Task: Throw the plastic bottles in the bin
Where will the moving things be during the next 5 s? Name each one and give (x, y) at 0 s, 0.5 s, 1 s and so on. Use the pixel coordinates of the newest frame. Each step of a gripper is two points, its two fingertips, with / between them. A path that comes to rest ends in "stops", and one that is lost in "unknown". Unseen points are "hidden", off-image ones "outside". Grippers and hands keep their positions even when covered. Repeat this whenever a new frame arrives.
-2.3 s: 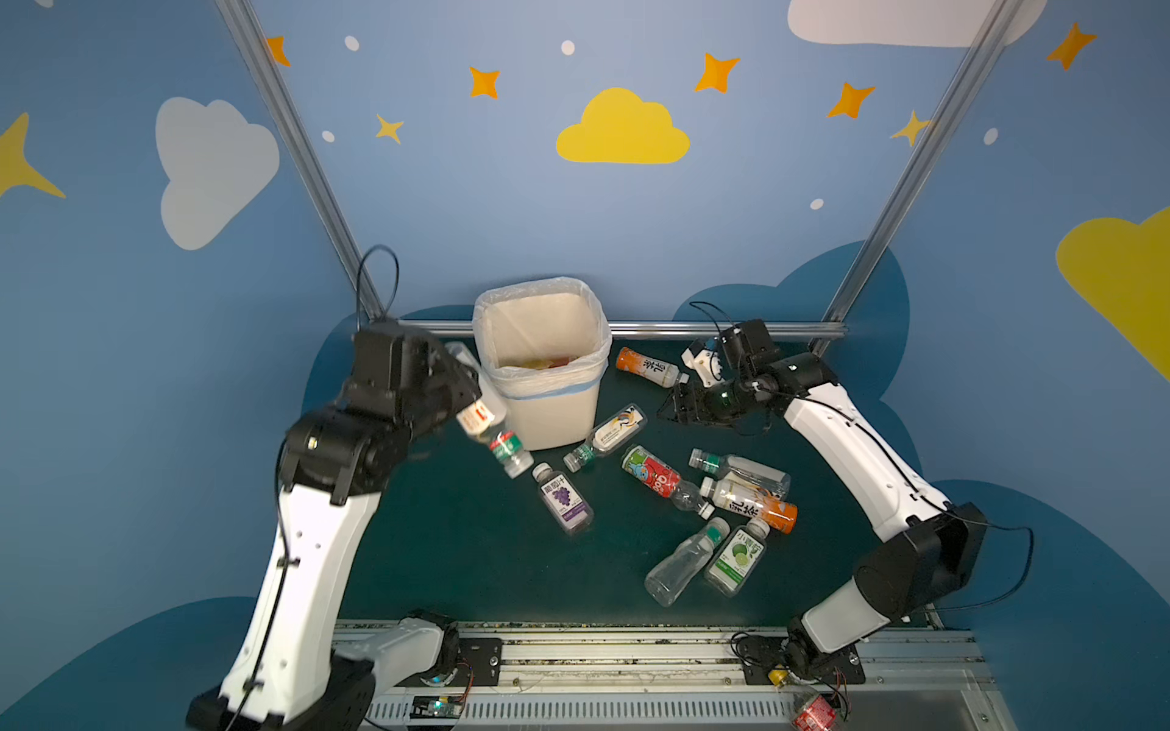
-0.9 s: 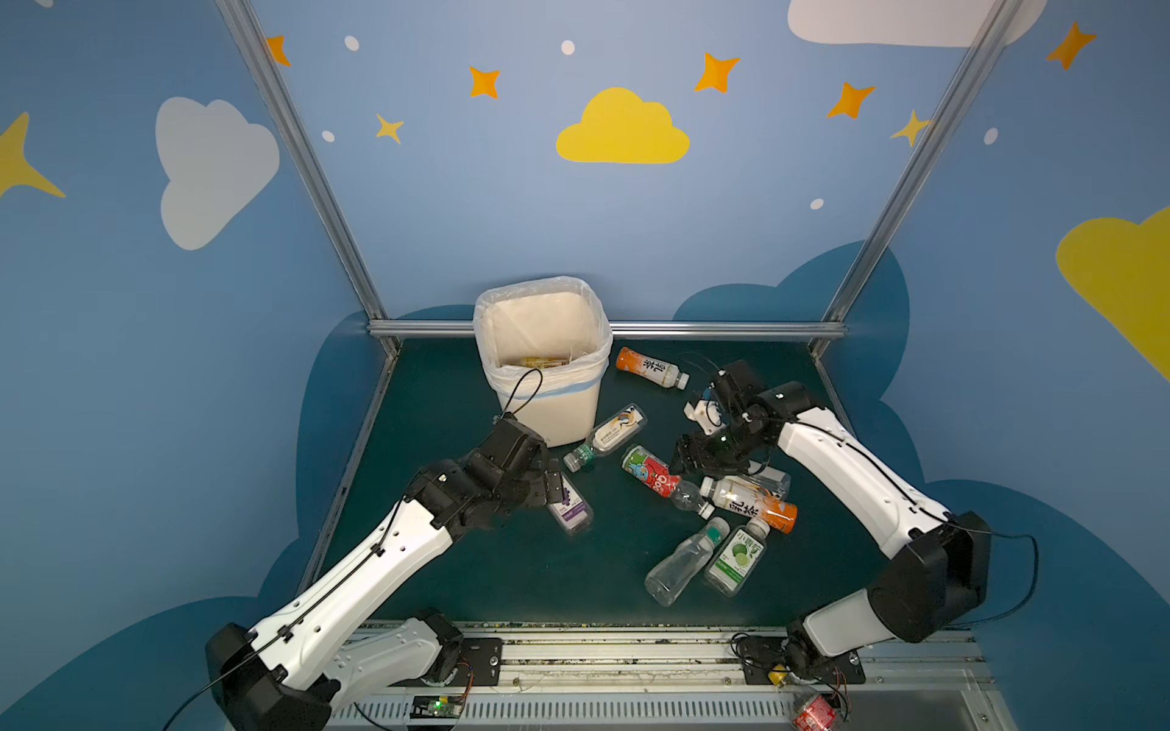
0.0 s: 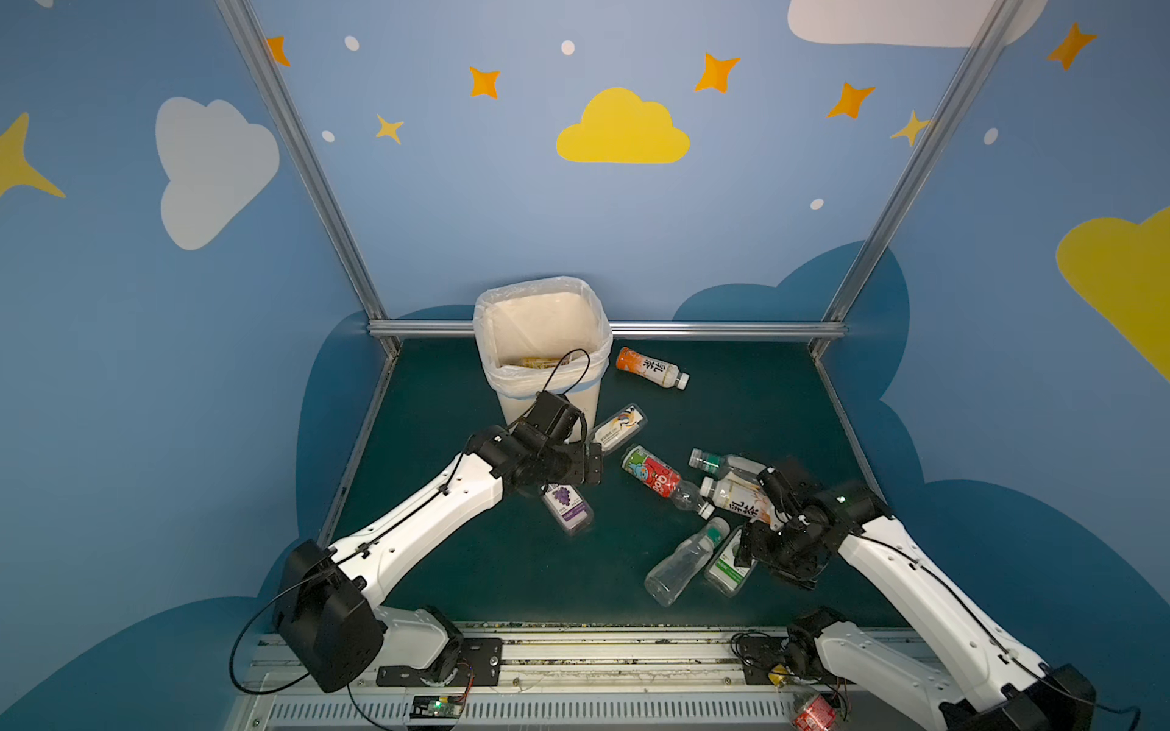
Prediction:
lime-label bottle: (737, 557) (737, 557) (737, 557) (737, 558) (739, 561) (748, 559) (738, 502) (628, 345) hidden hidden hidden
robot's left gripper: (556, 467)/(602, 466) (557, 467)/(603, 467) (555, 469)/(601, 469) (549, 465)/(595, 465) (543, 465)/(589, 464) (537, 463)/(583, 459) (486, 469)/(530, 447) (473, 476)/(516, 449) (473, 490)/(515, 463) (495, 507)/(535, 486) (508, 525)/(543, 504)
robot's right gripper: (738, 562)/(775, 578) (724, 553)/(760, 570) (722, 554)/(759, 574) (718, 548)/(754, 569) (721, 558)/(756, 578) (732, 561)/(762, 577) (736, 517)/(766, 530) (612, 317)/(640, 321) (657, 336)/(685, 348) (694, 430)/(727, 435) (679, 455)/(710, 457)

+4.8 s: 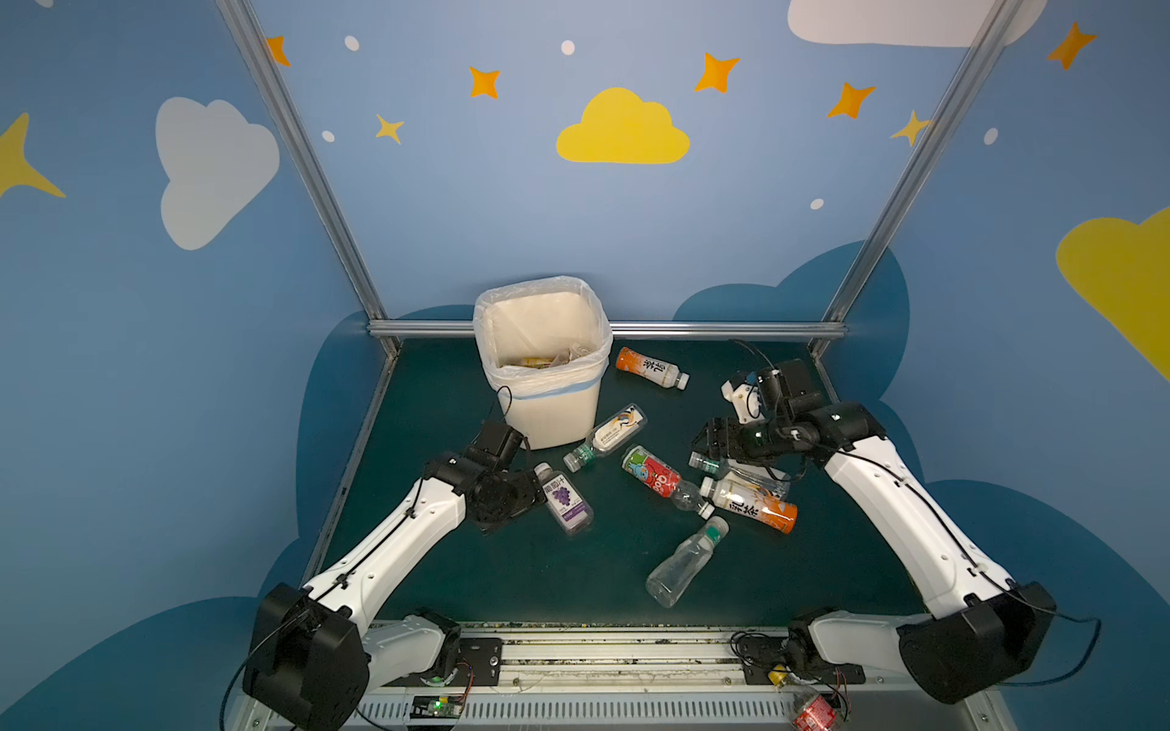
purple grape-label bottle: (563, 499) (563, 499) (563, 499) (563, 499) (563, 499) (561, 501) (559, 503) (549, 482) (535, 386) (533, 353) (536, 357)
robot's left gripper: (507, 519)/(543, 499) (517, 525)/(552, 505) (540, 515)/(577, 495) (551, 509)/(587, 490) (549, 510)/(585, 494) (548, 509)/(578, 498) (546, 508)/(573, 499) (533, 505)/(563, 500) (499, 349)/(550, 335) (492, 335)/(545, 323) (485, 419)/(537, 410)
robot's right gripper: (692, 446)/(724, 451) (668, 461)/(699, 462) (668, 462)/(701, 460) (682, 457)/(714, 456) (686, 455)/(719, 455) (687, 454)/(719, 454) (687, 455)/(720, 456) (687, 453)/(720, 457) (679, 450)/(712, 454) (684, 451)/(717, 455) (688, 466)/(722, 471)

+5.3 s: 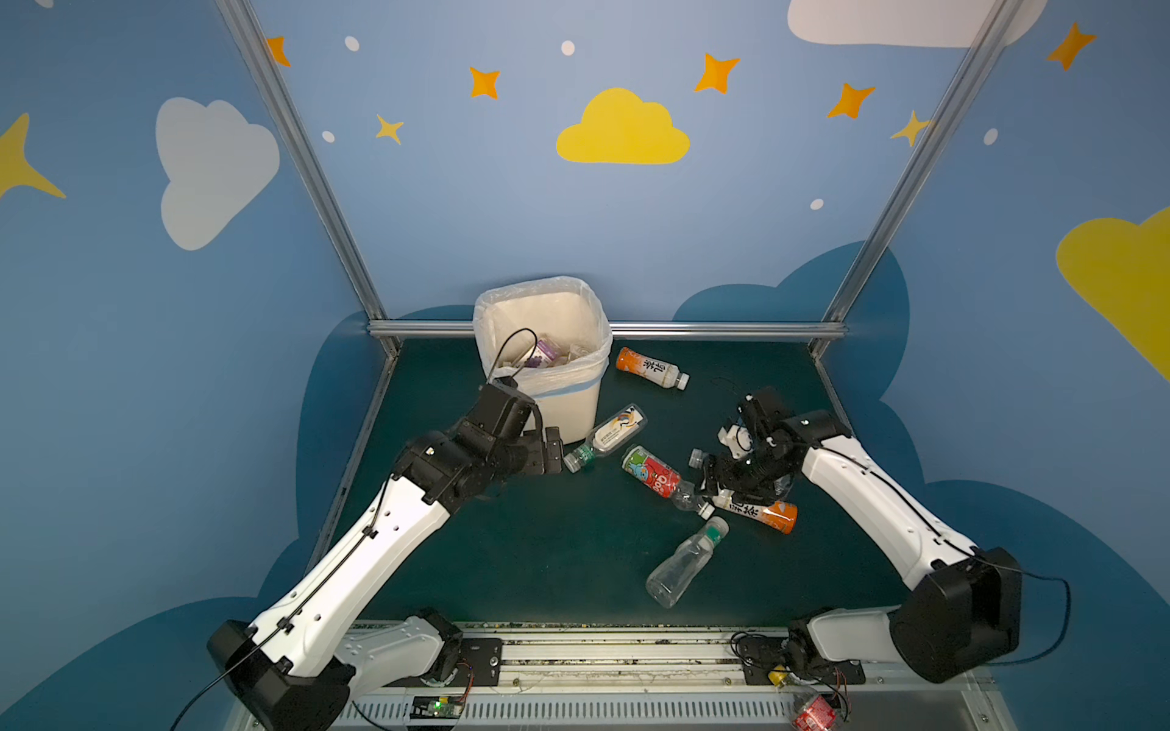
clear bottle with green neck: (686, 563) (686, 563) (686, 563) (686, 564) (689, 567) (695, 571) (698, 576) (696, 564) (676, 496) (595, 398) (524, 344)
robot's left gripper: (508, 451)/(559, 445) (515, 467)/(563, 458) (522, 465)/(569, 457) (521, 468)/(569, 461) (518, 468)/(566, 461) (517, 468)/(565, 461) (517, 468)/(564, 461) (490, 473)/(538, 462) (474, 492)/(522, 476) (471, 495)/(519, 479) (463, 501)/(512, 482)
robot's right gripper: (697, 491)/(731, 499) (696, 544)/(731, 558) (688, 550)/(723, 569) (682, 545)/(718, 567) (682, 547)/(718, 565) (688, 557)/(720, 566) (689, 562)/(713, 568) (688, 550)/(709, 556) (679, 506)/(699, 511) (587, 298)/(609, 307) (623, 318)/(649, 333)

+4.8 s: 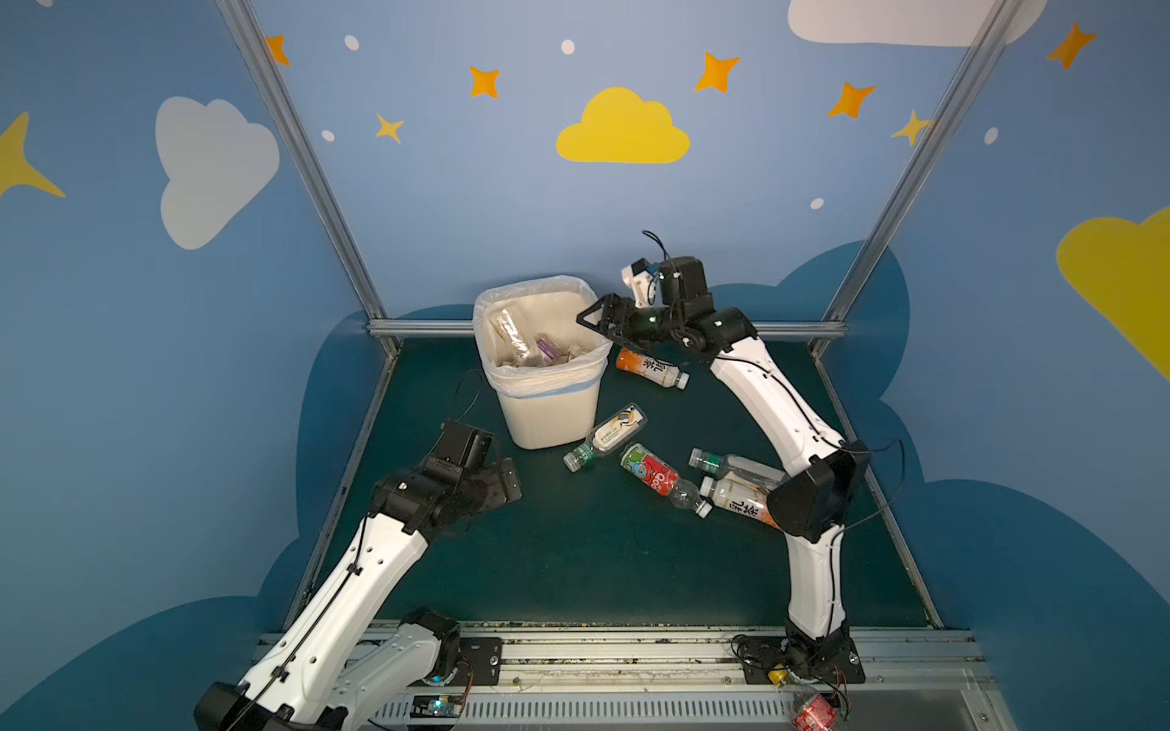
clear bottle with green neck: (514, 340) (537, 349) stops
robot's left gripper: (465, 499)/(514, 481) (478, 504)/(524, 490) (509, 501)/(553, 490) (515, 505)/(558, 492) (516, 506)/(560, 493) (514, 493)/(557, 479) (502, 494)/(546, 478) (494, 492)/(538, 476) (486, 495)/(531, 478) (478, 499)/(523, 482) (474, 500)/(520, 483)
robot's right gripper: (580, 317)/(606, 332) (674, 350)/(705, 358) (706, 434)/(741, 437) (680, 415)/(711, 411) (661, 383)/(692, 374) (661, 367)/(693, 357) (657, 375)/(687, 367) (656, 380)/(685, 373) (650, 386)/(676, 378) stops

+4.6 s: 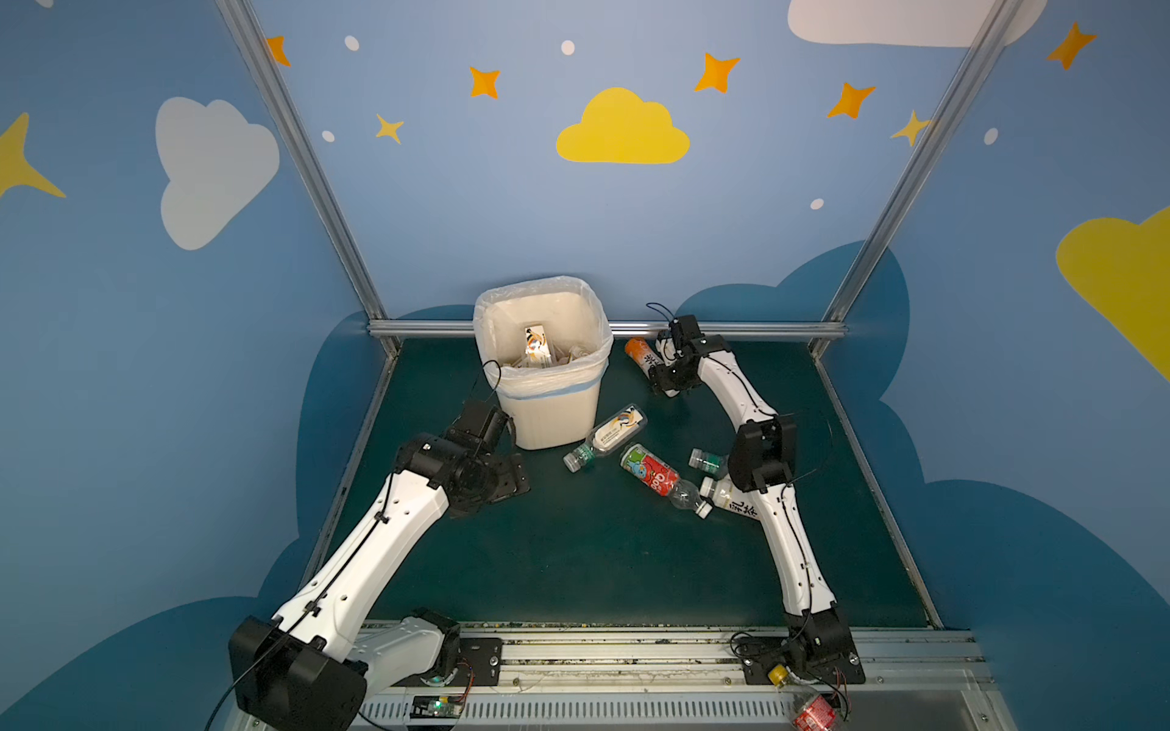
orange and white bottle: (651, 365) (654, 365) (658, 365) (674, 363) (688, 352) (549, 377) (635, 507) (631, 634) (588, 672) stops
robot's left gripper: (475, 500)/(521, 483) (474, 500)/(520, 483) (472, 503)/(518, 486) (468, 492)/(514, 474) (462, 483)/(508, 461) (465, 480)/(512, 458) (493, 452)/(535, 435) (546, 505)/(585, 506) (554, 578)/(590, 583) (527, 583)/(567, 576) (486, 559)/(525, 540)
robot's right gripper: (651, 387)/(676, 382) (655, 387)/(673, 383) (659, 388)/(678, 386) (677, 391)/(697, 389) (697, 377)/(720, 374) (610, 311)/(646, 305) (656, 317)/(692, 319) (698, 428)/(736, 432) (670, 482)/(704, 478) (647, 560)/(677, 545) (639, 650)/(665, 619)

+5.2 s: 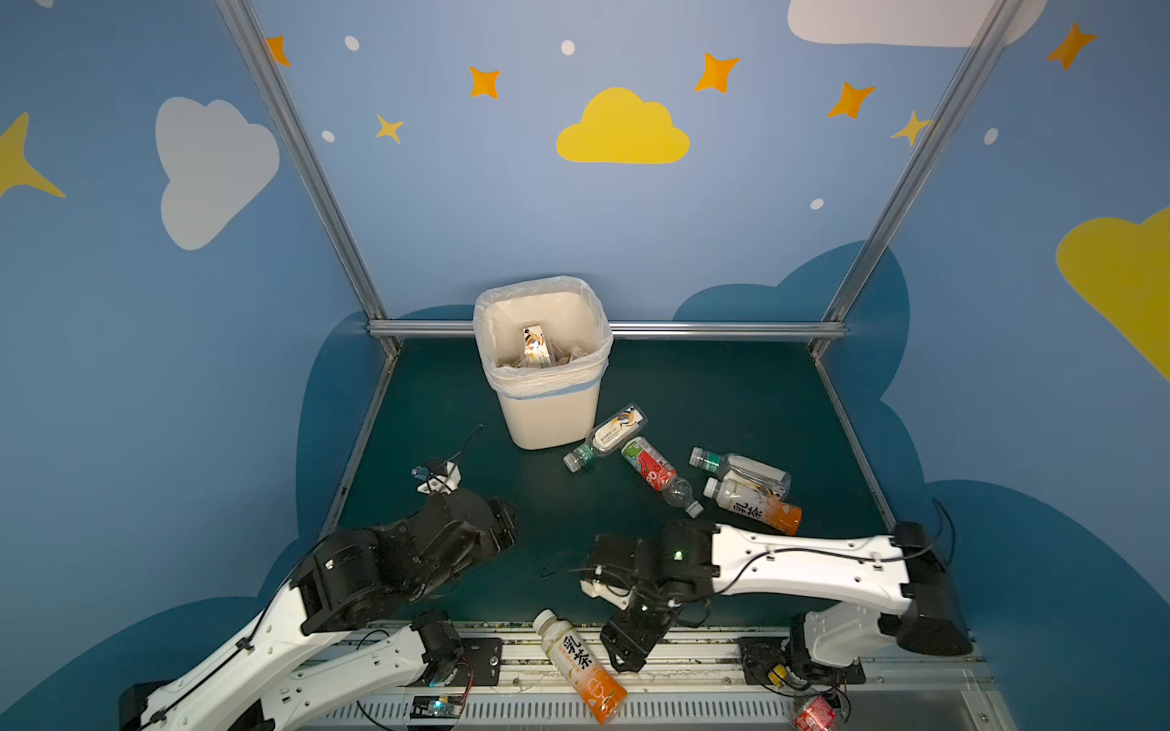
orange and white bottle: (581, 667) (581, 667) (581, 667) (585, 665) (592, 626) (578, 486) (550, 330) (546, 349) (558, 349) stops
robot's left gripper: (477, 532)/(516, 513) (444, 510)/(486, 493) (423, 516)/(465, 499) (412, 518)/(456, 501) (404, 520)/(448, 502) (410, 508)/(457, 491) (422, 497)/(474, 482) (468, 497)/(515, 490) (545, 494)/(586, 492) (580, 459)/(613, 468) (580, 435)/(613, 449)
robot's right gripper: (618, 668)/(644, 632) (571, 691)/(599, 647) (579, 696)/(605, 656) (580, 684)/(604, 652) (591, 662)/(606, 643) (558, 488)/(577, 474) (539, 301)/(575, 294) (681, 267)/(720, 269) (715, 422)/(756, 422) (714, 467)/(751, 467) (721, 462)/(758, 466)

